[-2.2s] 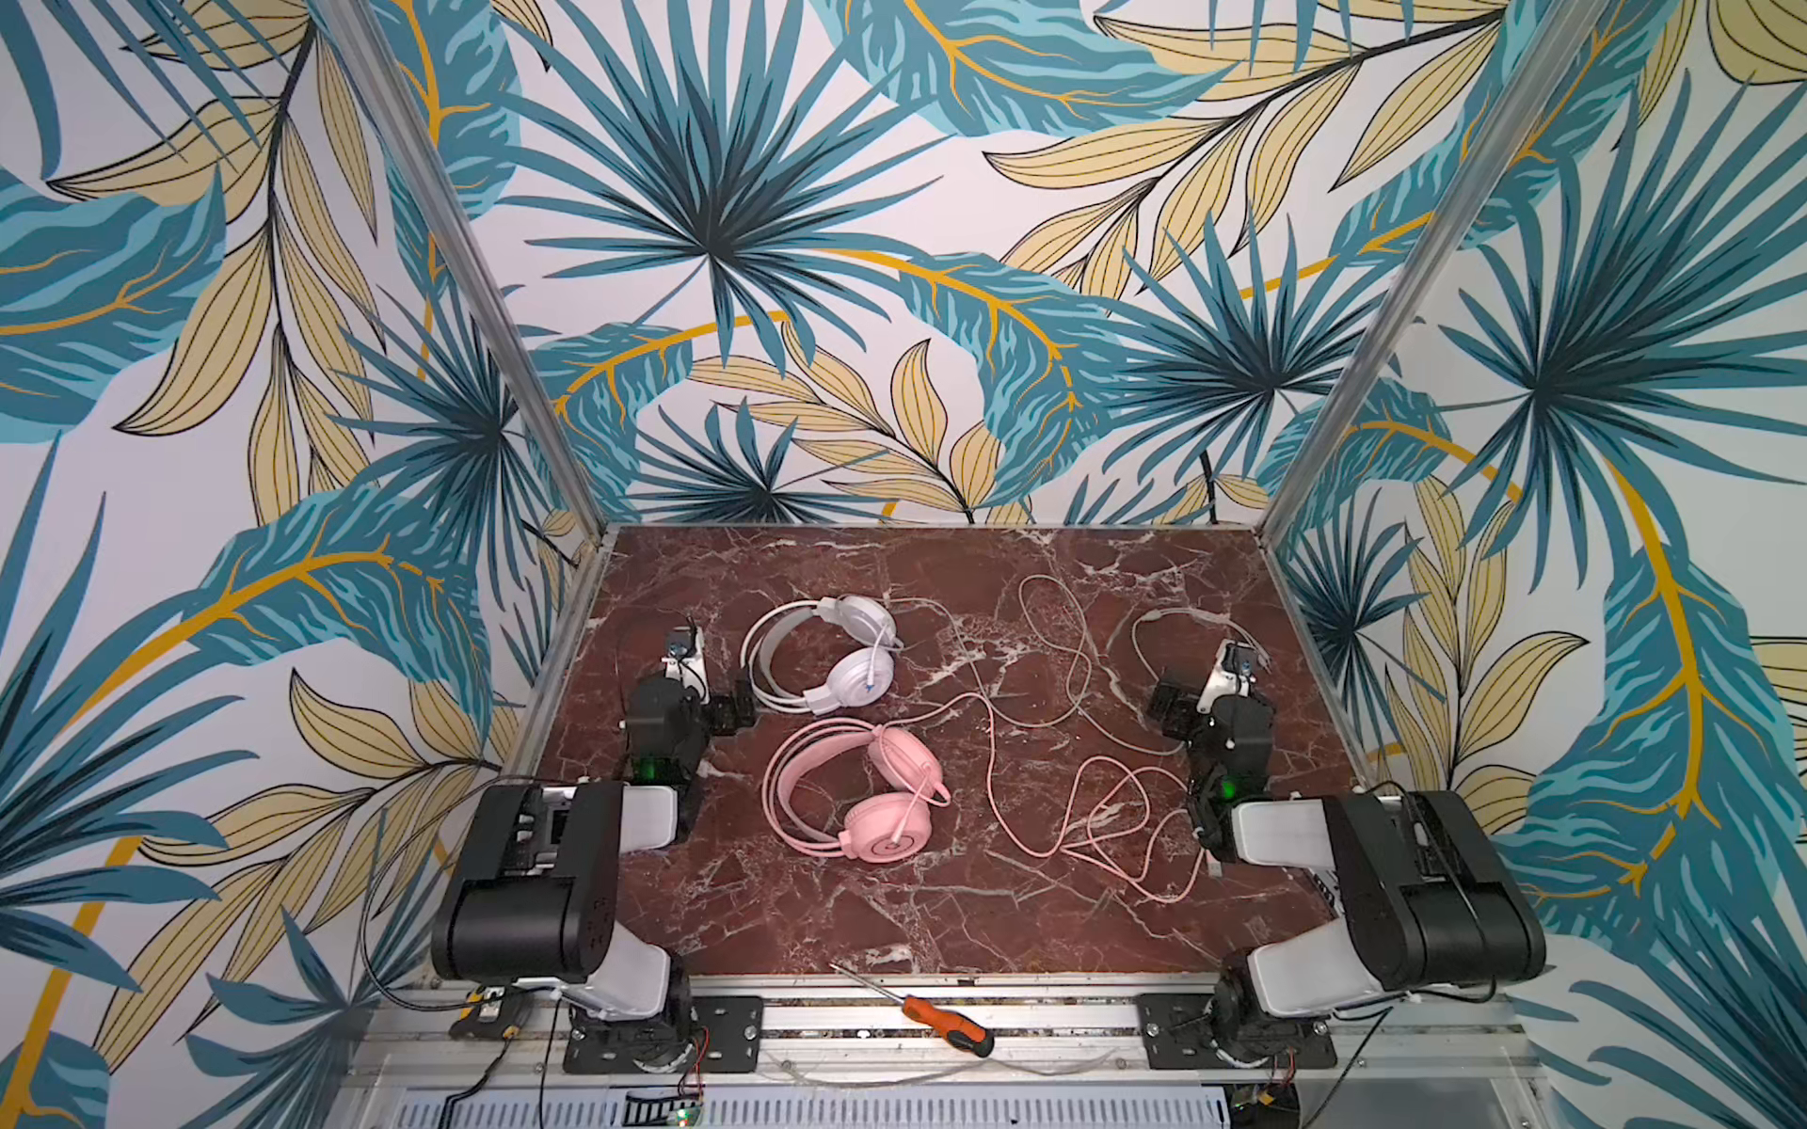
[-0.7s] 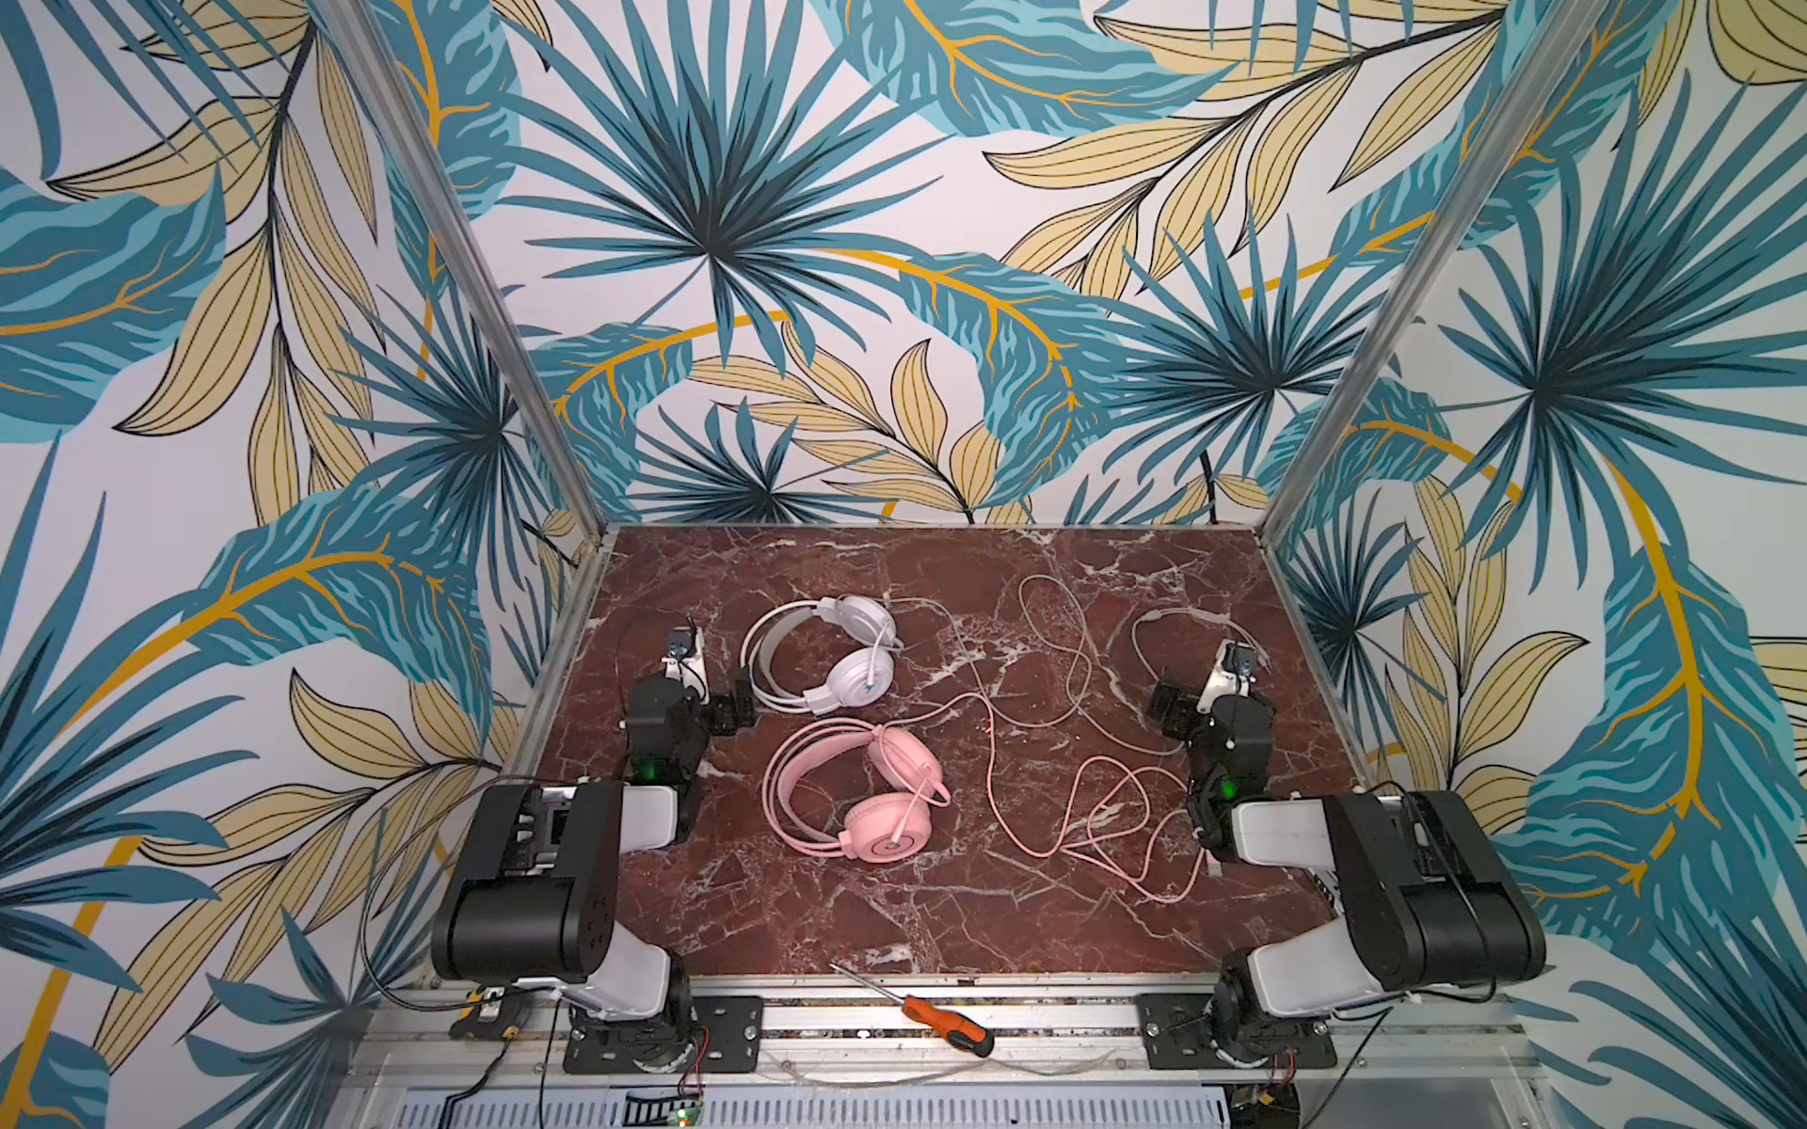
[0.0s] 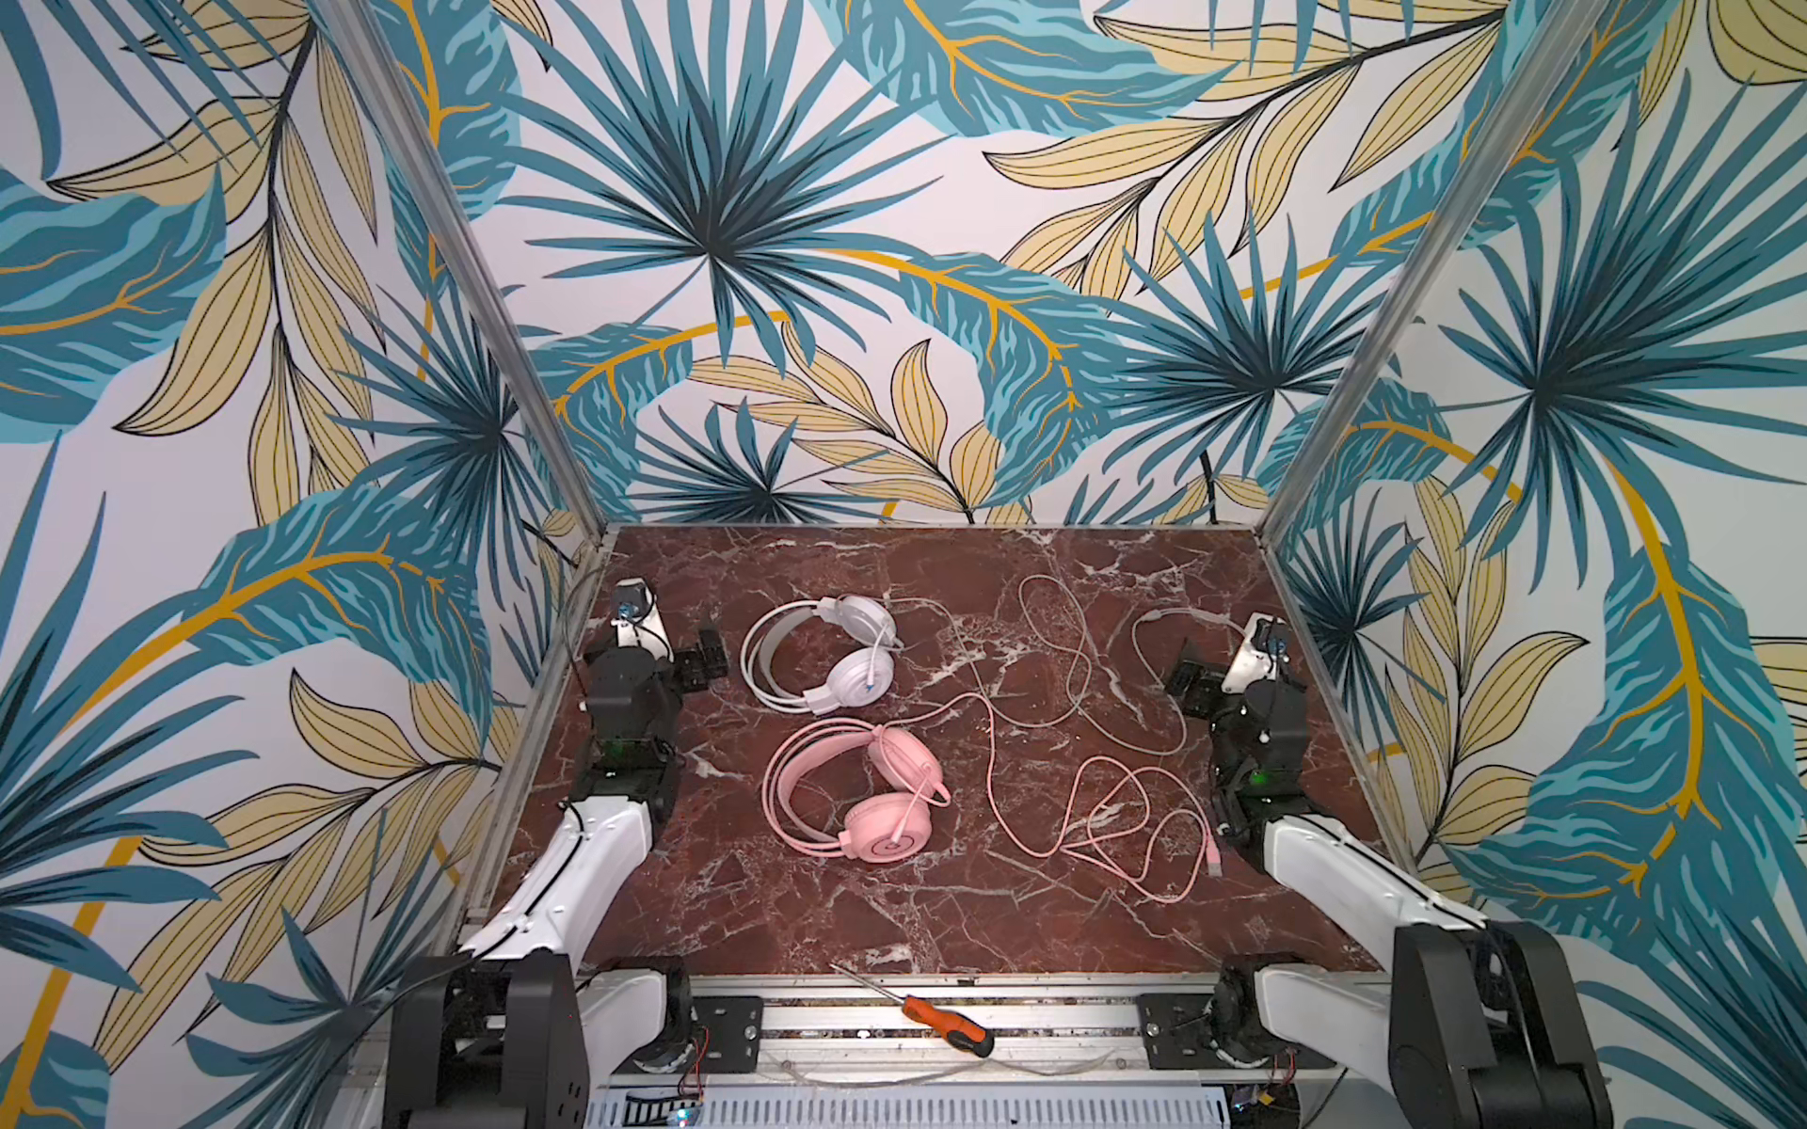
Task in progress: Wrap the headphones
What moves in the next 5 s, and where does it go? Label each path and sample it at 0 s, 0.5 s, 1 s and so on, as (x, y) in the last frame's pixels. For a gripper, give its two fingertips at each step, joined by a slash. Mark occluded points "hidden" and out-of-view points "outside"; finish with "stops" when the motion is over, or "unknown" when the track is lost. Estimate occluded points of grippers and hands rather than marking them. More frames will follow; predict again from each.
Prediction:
left gripper: (681, 677)/(720, 669) (713, 712)/(754, 704) (745, 746)/(789, 739) (771, 778)/(819, 771) (766, 796)/(825, 784) (750, 799)/(811, 787) (745, 803)/(806, 792) (747, 804)/(805, 793) (748, 804)/(804, 793) (752, 803)/(799, 793) (769, 799)/(796, 790)
right gripper: (1169, 692)/(1206, 706) (1147, 704)/(1176, 724) (1125, 716)/(1147, 742) (1104, 728)/(1121, 759) (1093, 736)/(1112, 770) (1089, 730)/(1109, 766) (1077, 725)/(1097, 760) (1075, 724)/(1095, 758) (1080, 725)/(1099, 759) (1073, 723)/(1093, 756) (1066, 742)/(1090, 776)

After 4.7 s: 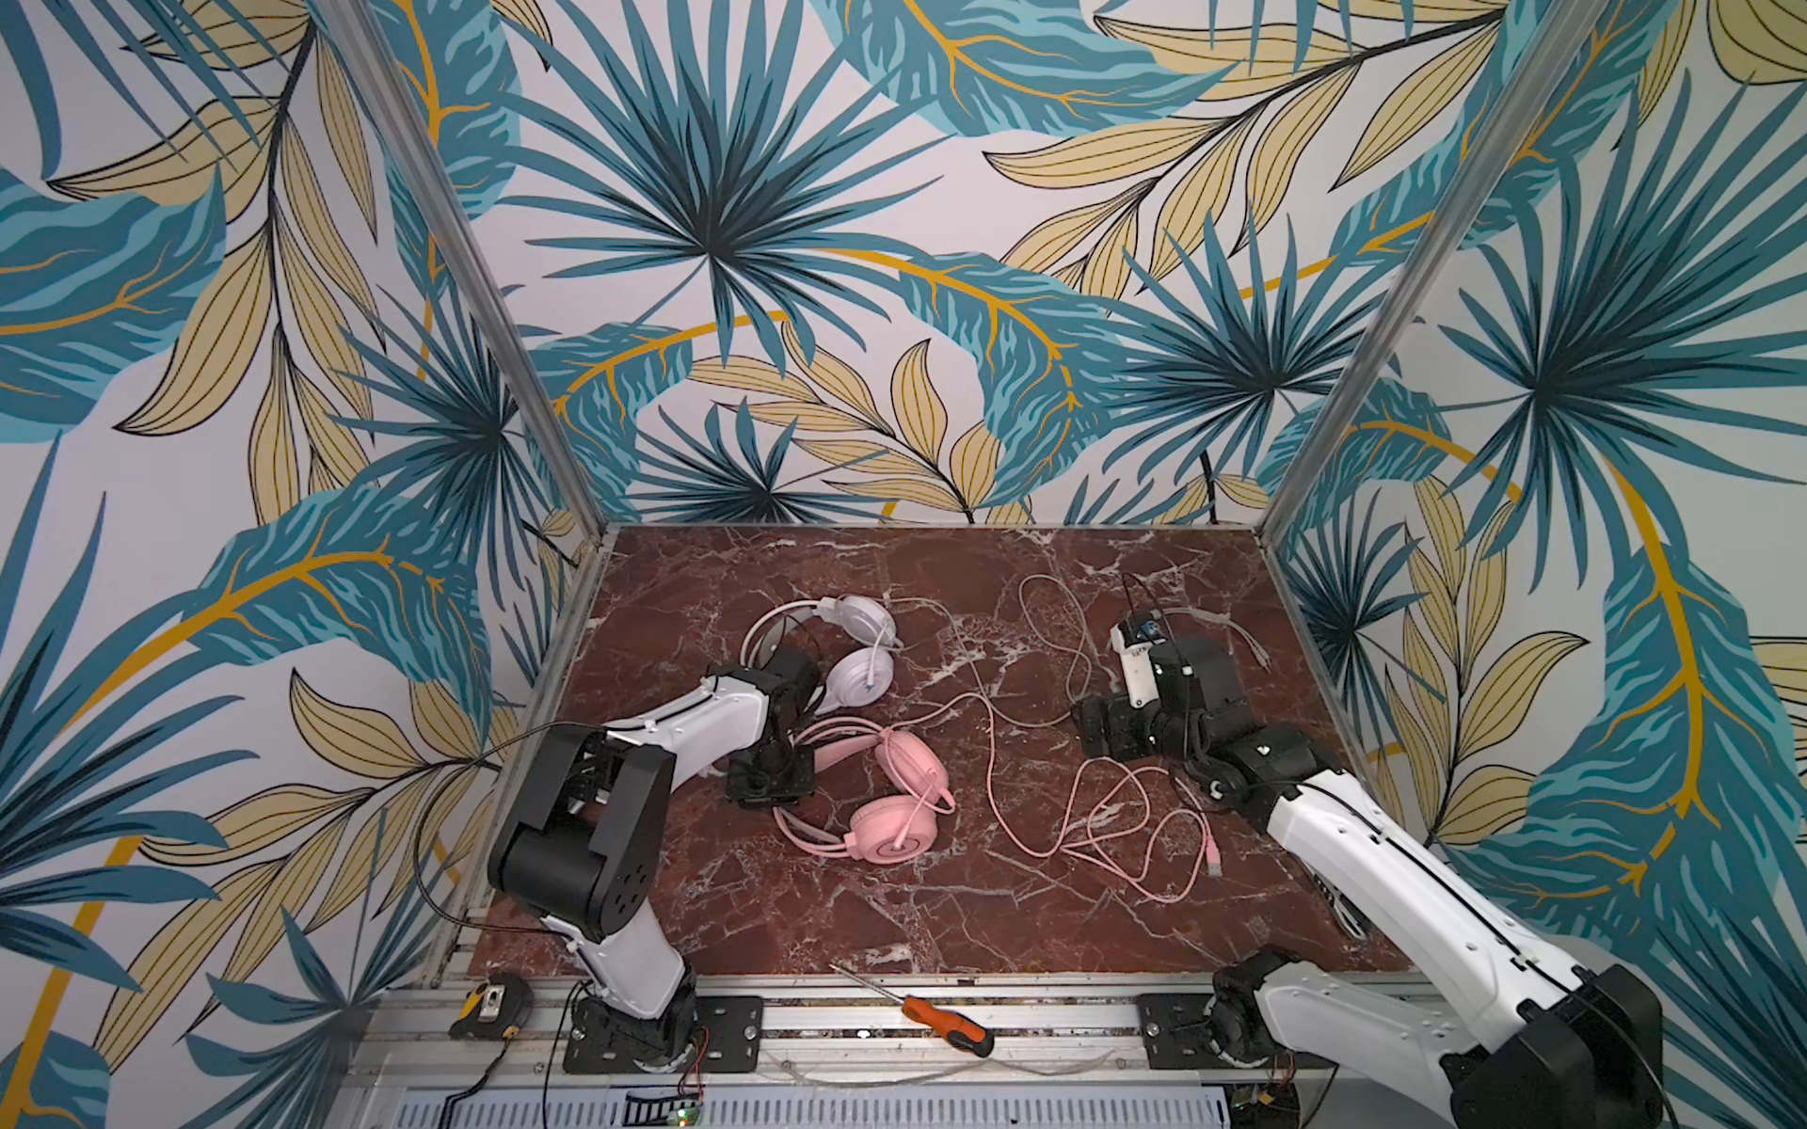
pink headphones: (867, 790) (876, 807) (887, 787) (896, 773) (898, 764) (898, 757) (897, 749) (894, 740) (890, 735) (885, 729) (877, 721)
left gripper: (765, 802)/(793, 793) (772, 797)/(798, 788) (787, 773)/(810, 765) (797, 761)/(818, 750) (798, 758)/(818, 746) (797, 757)/(817, 744) (795, 756)/(815, 742) (792, 752)/(812, 738) (786, 749)/(806, 735) (780, 746)/(800, 732) (773, 743)/(792, 729)
right gripper: (1073, 723)/(1093, 756) (1061, 755)/(1088, 789) (1032, 773)/(1062, 805) (1007, 787)/(1038, 816) (1000, 800)/(1032, 826) (996, 812)/(1029, 836) (994, 823)/(1028, 845) (996, 830)/(1030, 851) (1001, 841)/(1031, 859) (1007, 853)/(1031, 868) (1010, 860)/(1028, 872)

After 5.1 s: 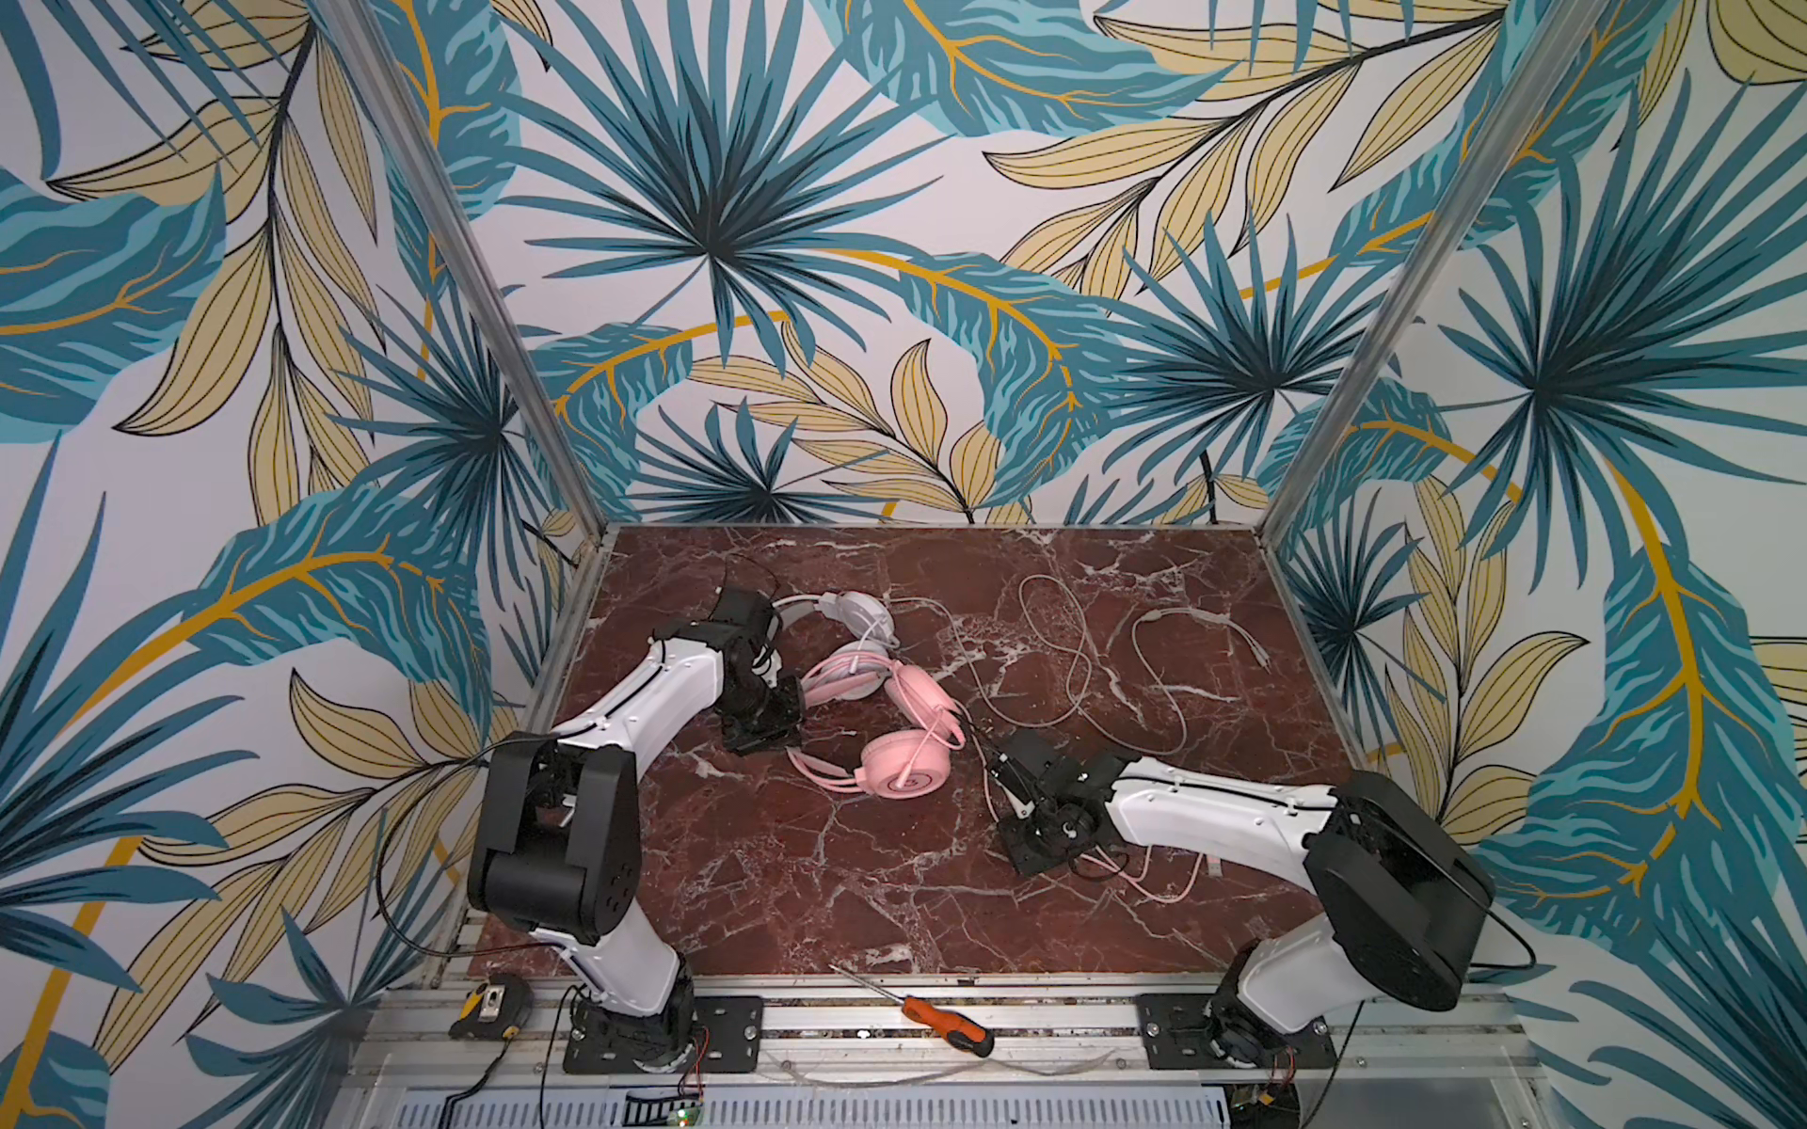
right gripper: (1011, 861)/(1028, 872) (1011, 869)/(1025, 881) (1011, 878)/(1022, 889) (1011, 883)/(1022, 892) (1008, 889)/(1019, 898) (1002, 881)/(1014, 889) (978, 863)/(989, 870) (963, 841)/(975, 846) (965, 811)/(976, 815) (967, 784)/(979, 786) (974, 764)/(985, 767)

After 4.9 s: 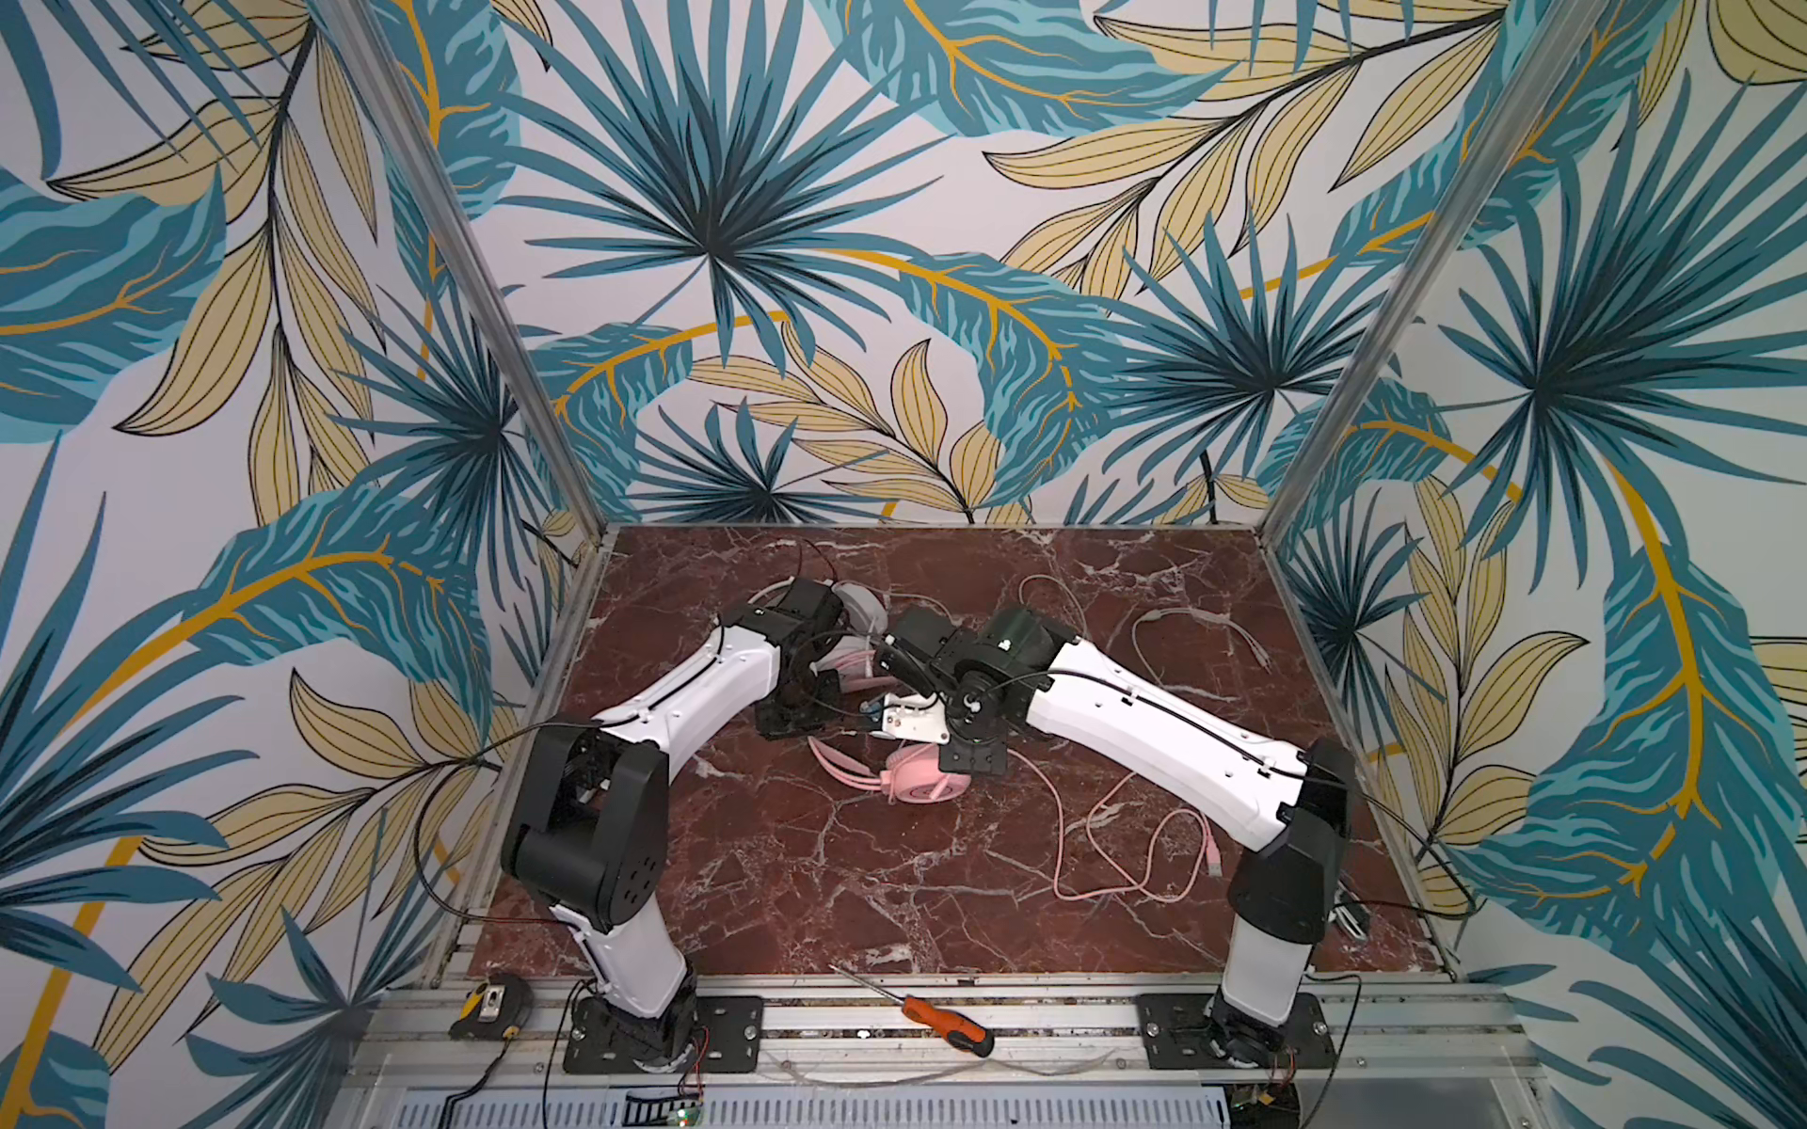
pink headphones: (898, 725) (901, 728) (909, 742) (912, 739) (915, 748) stops
right gripper: (974, 768)/(985, 771) (974, 748)/(985, 751) (963, 703)/(974, 706) (966, 689)/(977, 694) (963, 694)/(974, 700) (987, 698)/(998, 706) (1012, 707)/(1023, 717) (1016, 703)/(1030, 714) (1018, 709)/(1032, 722) (981, 685)/(998, 704) (965, 676)/(982, 698)

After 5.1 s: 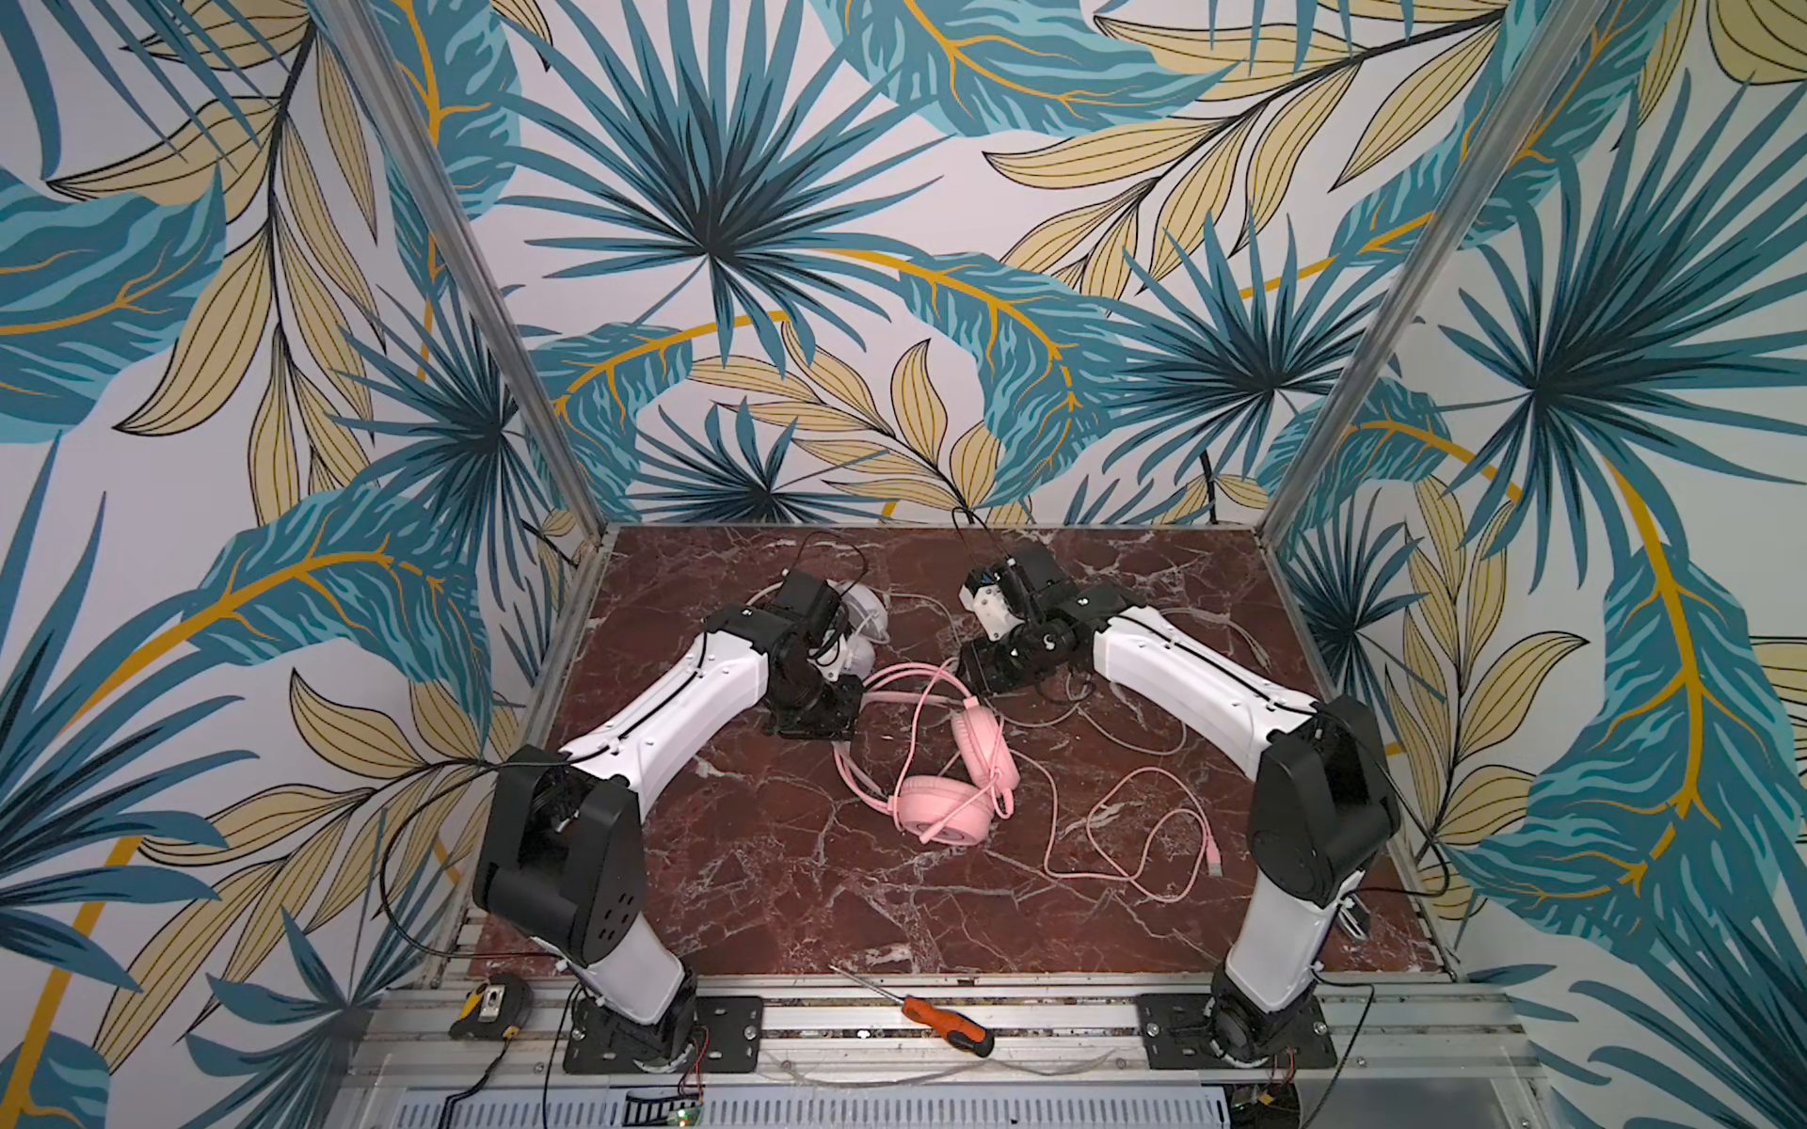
pink headphones: (926, 754) (932, 748) (932, 745) (932, 742) (932, 734) (932, 717) stops
right gripper: (963, 675)/(980, 697) (997, 697)/(1014, 720) (1005, 701)/(1022, 725) (1013, 705)/(1030, 731) (1050, 742)/(1067, 765) (1048, 819)/(1065, 841) (1036, 858)/(1059, 878) (1038, 865)/(1061, 883) (1040, 871)/(1063, 889) stops

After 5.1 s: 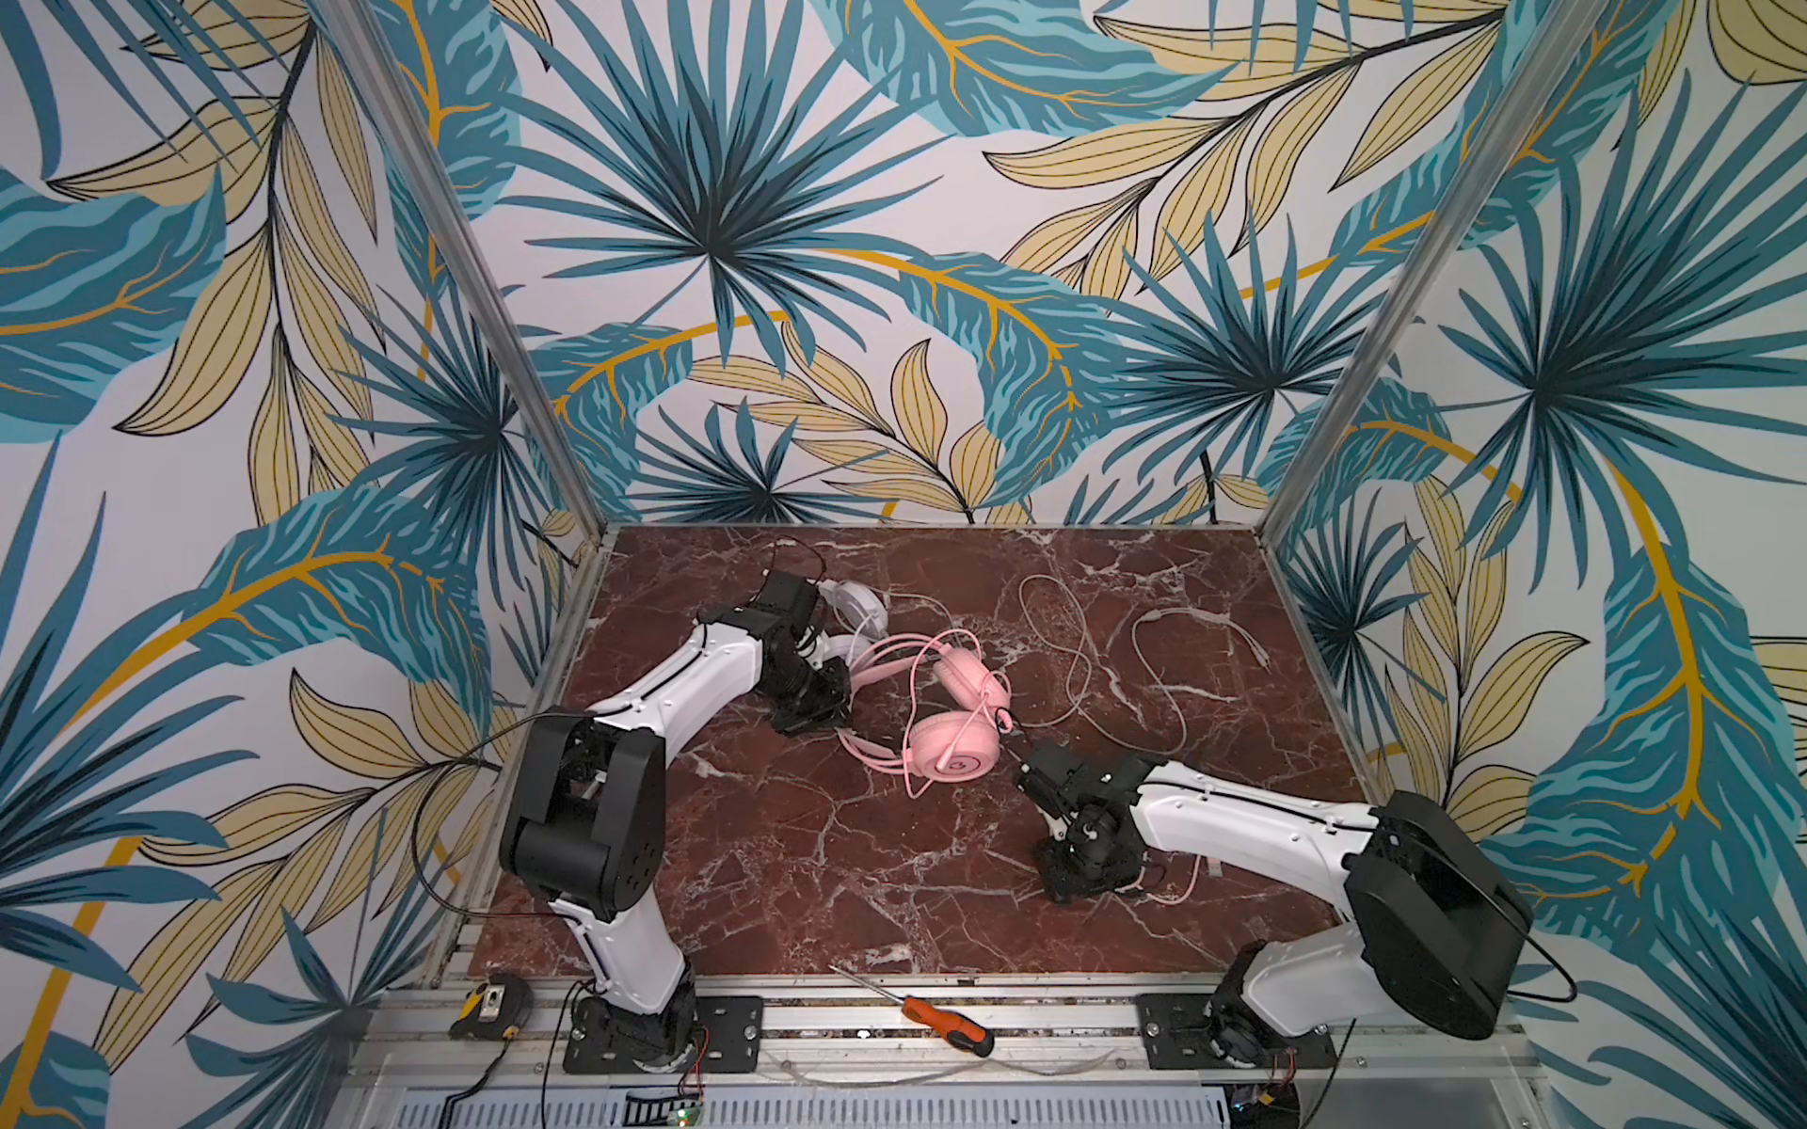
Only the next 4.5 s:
pink headphones: (926, 708) (926, 711) (926, 705) (926, 694) (923, 674) (926, 667) (933, 686) (933, 707) (937, 728) (940, 745)
left gripper: (824, 725)/(844, 711) (824, 728)/(844, 714) (824, 725)/(844, 710) (825, 717)/(845, 703) (828, 699)/(847, 682) (832, 690)/(852, 673) (839, 697)/(859, 683) (839, 709)/(858, 696) (839, 717)/(858, 708) (841, 728)/(861, 720)
right gripper: (1045, 883)/(1065, 900) (1045, 897)/(1062, 908) (1046, 901)/(1059, 911) (1046, 895)/(1057, 903) (1035, 871)/(1047, 879) (1021, 807)/(1032, 816) (1034, 773)/(1046, 779) (1031, 731)/(1042, 737) (1031, 707)/(1042, 712) (1019, 694)/(1031, 700)

